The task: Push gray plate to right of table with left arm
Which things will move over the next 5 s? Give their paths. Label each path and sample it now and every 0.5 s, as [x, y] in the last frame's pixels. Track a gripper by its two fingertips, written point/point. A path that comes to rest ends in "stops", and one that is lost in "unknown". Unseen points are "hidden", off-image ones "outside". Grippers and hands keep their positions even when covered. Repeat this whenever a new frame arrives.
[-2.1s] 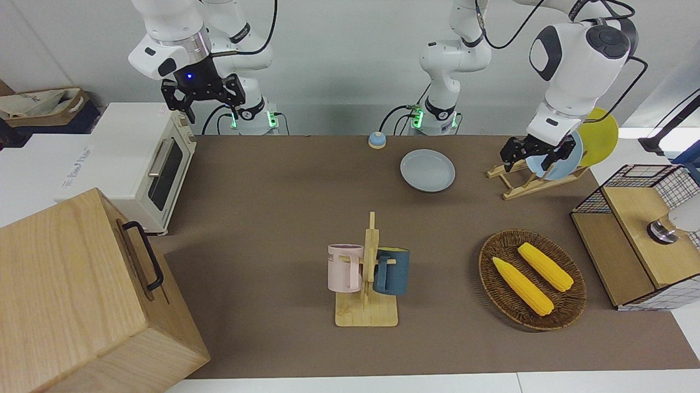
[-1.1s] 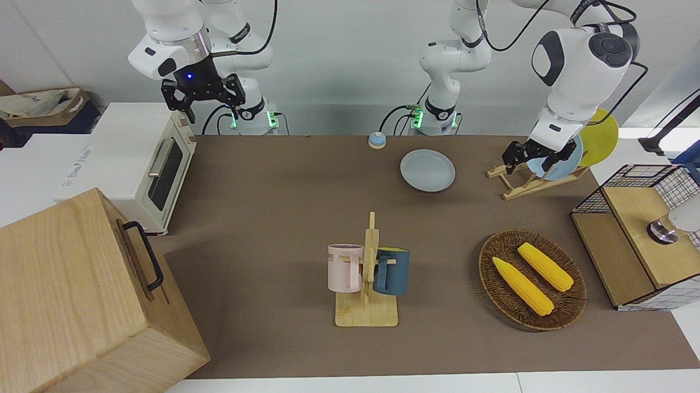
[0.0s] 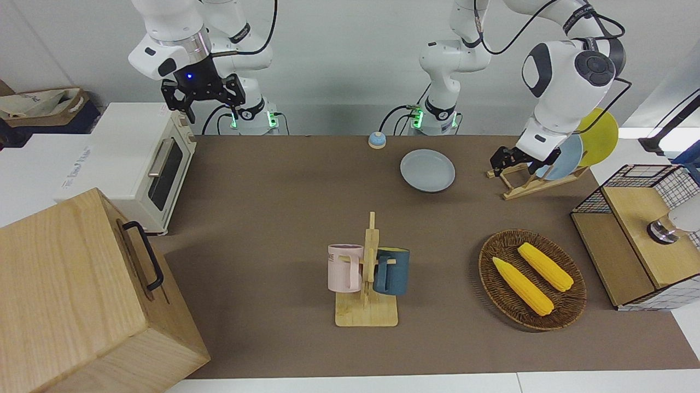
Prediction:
right gripper: [497, 176]/[530, 174] [488, 175]/[519, 172] [470, 165]/[499, 164] [458, 166]/[486, 166] [445, 168]/[473, 168] [435, 171]/[462, 171] [433, 177]/[459, 177] [436, 177]/[456, 178] [444, 179]/[450, 178] stops

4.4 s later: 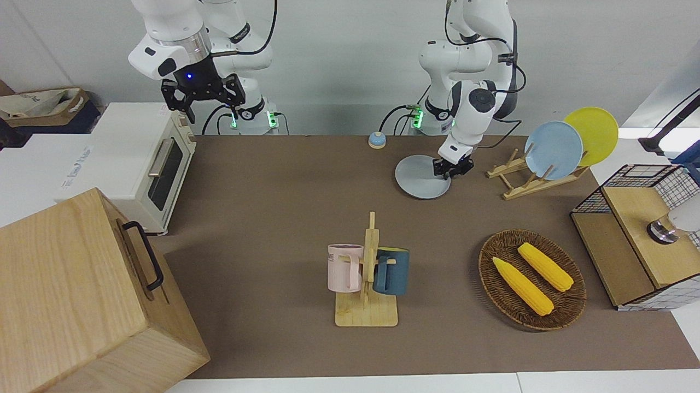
gray plate: [422, 177] [421, 178] [399, 183] [374, 188] [351, 191] [331, 194] [316, 197] [290, 199] [282, 201] stops
right gripper: [444, 179]/[450, 178] [443, 180]/[448, 179] [420, 183]/[425, 183] [395, 187]/[400, 187] [371, 189]/[376, 189] [350, 190]/[355, 190] [335, 192]/[340, 192] [306, 194]/[314, 193] [298, 197]/[314, 194] [337, 195]/[359, 189] [375, 192]/[405, 184]

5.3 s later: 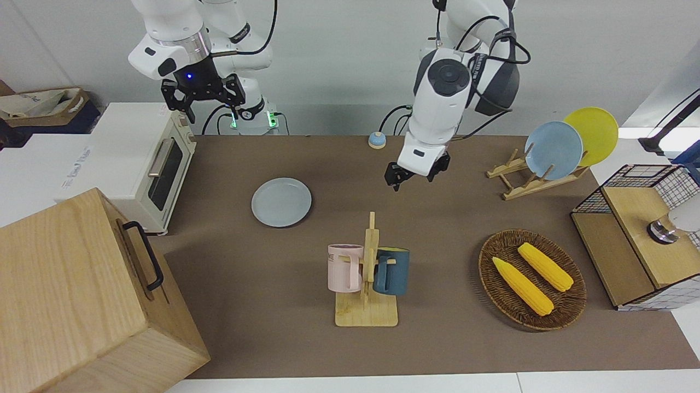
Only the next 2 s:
right gripper: [396, 191]/[430, 181] [428, 182]/[464, 176] [480, 166]/[517, 163] [486, 161]/[521, 159] [485, 160]/[520, 158]

